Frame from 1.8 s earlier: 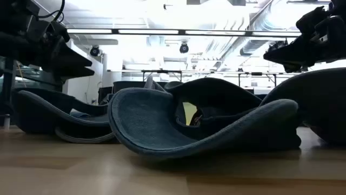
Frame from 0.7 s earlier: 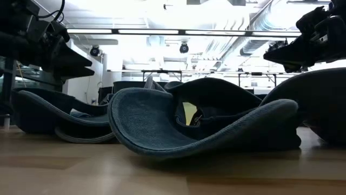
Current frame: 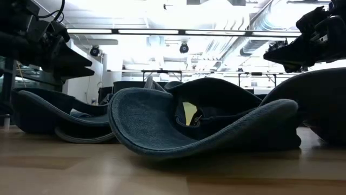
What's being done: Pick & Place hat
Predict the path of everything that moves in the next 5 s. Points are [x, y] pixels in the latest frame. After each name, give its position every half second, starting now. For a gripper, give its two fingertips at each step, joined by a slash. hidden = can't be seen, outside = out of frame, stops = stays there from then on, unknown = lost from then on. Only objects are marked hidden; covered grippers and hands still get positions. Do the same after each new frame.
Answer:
robot's left gripper: [93, 74]/[91, 65] [93, 74]/[91, 65] [93, 74]/[91, 65] [95, 64]/[92, 53] [96, 45]/[93, 32] [93, 57]/[95, 43] [72, 72]/[83, 55] [39, 69]/[44, 47] [27, 59]/[22, 47] [31, 59]/[17, 47] [50, 80]/[41, 71]

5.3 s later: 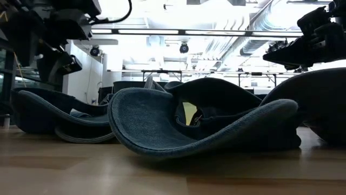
dark blue denim cap: [62, 111] [62, 111] [62, 111] [64, 109] [65, 107] [67, 104] [82, 80] [100, 54] [120, 48] [141, 41] [141, 60]
blue denim cap with buckle: [203, 122] [203, 122] [203, 122] [206, 123] [210, 123] [213, 123] stops
grey cap: [107, 120] [107, 120] [107, 120] [111, 120] [116, 120] [121, 120] stops
robot's left gripper: [43, 82]/[23, 66] [56, 80]/[22, 70] [42, 95]/outside [53, 109]/[16, 112] [57, 109]/[28, 112] [44, 109]/[42, 109] [56, 83]/[53, 83] [79, 35]/[77, 35] [113, 17]/[113, 16] [136, 30]/[137, 29] [142, 43]/[143, 43]

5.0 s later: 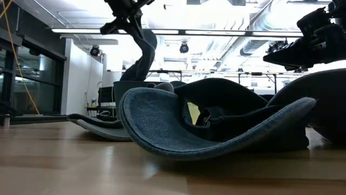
dark blue denim cap: [141, 60] [148, 64] [150, 68] [152, 71] [154, 74] hidden hidden hidden hidden hidden hidden
grey plastic bin: [154, 102] [154, 102] [154, 102] [154, 102] [154, 102] [151, 102] [148, 102] [145, 102] stops
robot's left gripper: [142, 43]/[143, 43] [149, 48]/[150, 47] [150, 54]/[151, 54] [154, 62]/[155, 62] [154, 62]/[155, 62] [151, 63]/[152, 63] [149, 81]/[150, 81] [150, 83]/[158, 83] [150, 64]/[160, 64] [144, 50]/[144, 50] [148, 42]/[148, 42]
robot's right gripper: [264, 59]/[263, 59] [264, 59]/[263, 59] [262, 56]/[262, 57] [260, 42]/[260, 43] [235, 34]/[235, 34] [211, 49]/[212, 50] [215, 54]/[216, 54] [227, 57]/[227, 57] [227, 57]/[228, 58] [231, 61]/[232, 61] [214, 55]/[214, 55]

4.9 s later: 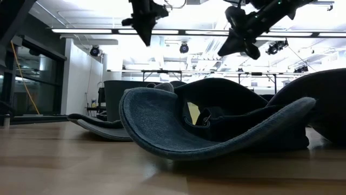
robot's left gripper: [148, 45]/[148, 45] [162, 38]/[162, 38] [148, 41]/[148, 41] [124, 44]/[124, 44] [119, 41]/[119, 41] [117, 39]/[117, 39] stops
robot's right gripper: [218, 55]/[218, 55] [208, 62]/[209, 62] [194, 65]/[194, 65] [178, 70]/[178, 70] [180, 77]/[180, 77] [181, 78]/[182, 78] [178, 84]/[178, 85] [177, 83]/[177, 84] [173, 91]/[173, 91] [174, 91]/[174, 91] [171, 89]/[173, 90]

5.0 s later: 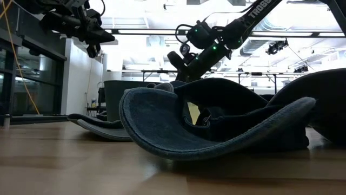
grey plastic bin: [144, 102] [144, 102] [144, 102] [144, 102] [144, 102] [144, 102] [144, 102] [155, 102] stops
robot's left gripper: [115, 39]/[115, 39] [115, 39]/[115, 39] [112, 47]/[112, 47] [110, 58]/[110, 58] [98, 87]/[98, 87] [106, 99]/[106, 99] [109, 97]/[109, 97] [119, 95]/[119, 95] [114, 98]/[114, 98] stops
robot's right gripper: [171, 89]/[173, 90] [172, 90]/[173, 91] [168, 89]/[170, 91] [171, 90]/[173, 91] [169, 87]/[170, 88] [171, 88]/[172, 89] [165, 94]/[166, 95] [169, 93]/[170, 95] [171, 93]/[172, 95] [172, 81]/[173, 83] [174, 88]/[175, 88]

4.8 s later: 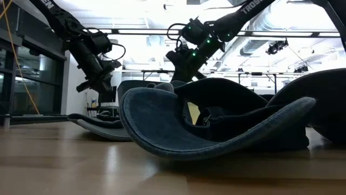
grey plastic bin: [155, 102] [155, 102] [154, 102] [153, 102] [152, 102] [156, 102] [160, 102] stops
robot's left gripper: [113, 98]/[113, 98] [114, 98]/[114, 98] [114, 98]/[114, 98] [114, 98]/[114, 98] [113, 99]/[113, 99] [118, 95]/[118, 95] [128, 99]/[128, 99] [131, 97]/[131, 97] [121, 89]/[121, 89] [114, 66]/[114, 66] [105, 57]/[105, 57]
robot's right gripper: [171, 85]/[173, 86] [170, 85]/[171, 85] [167, 91]/[168, 91] [164, 98]/[166, 99] [168, 86]/[170, 86] [195, 66]/[196, 67] [224, 68]/[225, 69] [226, 77]/[228, 79] [227, 68]/[227, 71] [228, 87]/[221, 86] [226, 101]/[216, 98]

